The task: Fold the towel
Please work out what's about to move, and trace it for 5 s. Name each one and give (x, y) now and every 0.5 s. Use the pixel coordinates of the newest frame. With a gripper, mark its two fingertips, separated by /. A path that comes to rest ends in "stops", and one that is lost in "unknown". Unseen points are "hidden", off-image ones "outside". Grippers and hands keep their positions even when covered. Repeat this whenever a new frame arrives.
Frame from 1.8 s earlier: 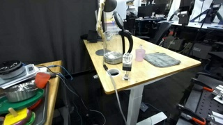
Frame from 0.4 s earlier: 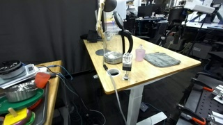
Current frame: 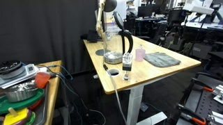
gripper: (174, 45)/(163, 45) (175, 46)/(164, 47) (174, 51)/(162, 52) (173, 52)/(161, 53) (173, 53)/(161, 54) (167, 55)/(155, 54) (168, 60)/(155, 59) (169, 61)/(155, 60) (168, 61)/(155, 60) (169, 62)/(155, 62) (169, 64)/(156, 63)

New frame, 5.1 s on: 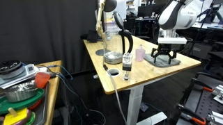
gripper: (168, 64)/(155, 63) (163, 64)/(151, 63) (162, 63)/(150, 62) (161, 63)/(152, 61) (161, 63)/(154, 62) (160, 61)/(156, 61) (162, 62)/(156, 61) (164, 63)/(155, 62) (164, 66)/(155, 66) (162, 67)/(156, 66) (158, 66)/(157, 66)

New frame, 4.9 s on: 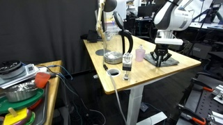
gripper: (159, 67)/(157, 66) (158, 66)/(157, 66) (159, 61)/(159, 61) (163, 56)/(163, 56) (157, 61)/(157, 61) (157, 54)/(156, 54) (163, 50)/(163, 50) (161, 49)/(161, 49) stops

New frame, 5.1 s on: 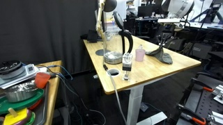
gray towel: (161, 56) (163, 56) (169, 58) stops
gripper: (161, 49)/(160, 49) (165, 48)/(165, 48) (172, 51)/(172, 51) (173, 55)/(172, 55) (173, 57)/(173, 57) (173, 56)/(173, 56) (172, 55)/(172, 55) (173, 54)/(170, 53) (174, 51)/(166, 49) (171, 51)/(163, 48) (171, 51)/(163, 49)

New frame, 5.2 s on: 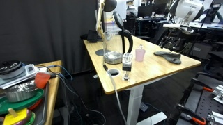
gripper: (170, 51)/(162, 49) (166, 50)/(157, 48) (162, 50)/(154, 47) (162, 50)/(154, 47) (161, 52)/(154, 48) (160, 53)/(154, 49) (162, 56)/(156, 52) (161, 54)/(154, 50) (160, 56)/(154, 52) (159, 56)/(154, 53) (157, 56)/(154, 54)

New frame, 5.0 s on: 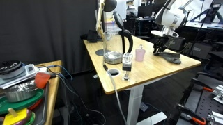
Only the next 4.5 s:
gripper: (157, 56)/(154, 54) (155, 55)/(154, 54) (153, 55)/(153, 55) (152, 50)/(151, 49) (156, 48)/(156, 48) (159, 46)/(159, 46) (161, 48)/(161, 48) (165, 50)/(164, 49) (165, 49)/(165, 49) (169, 50)/(169, 50)

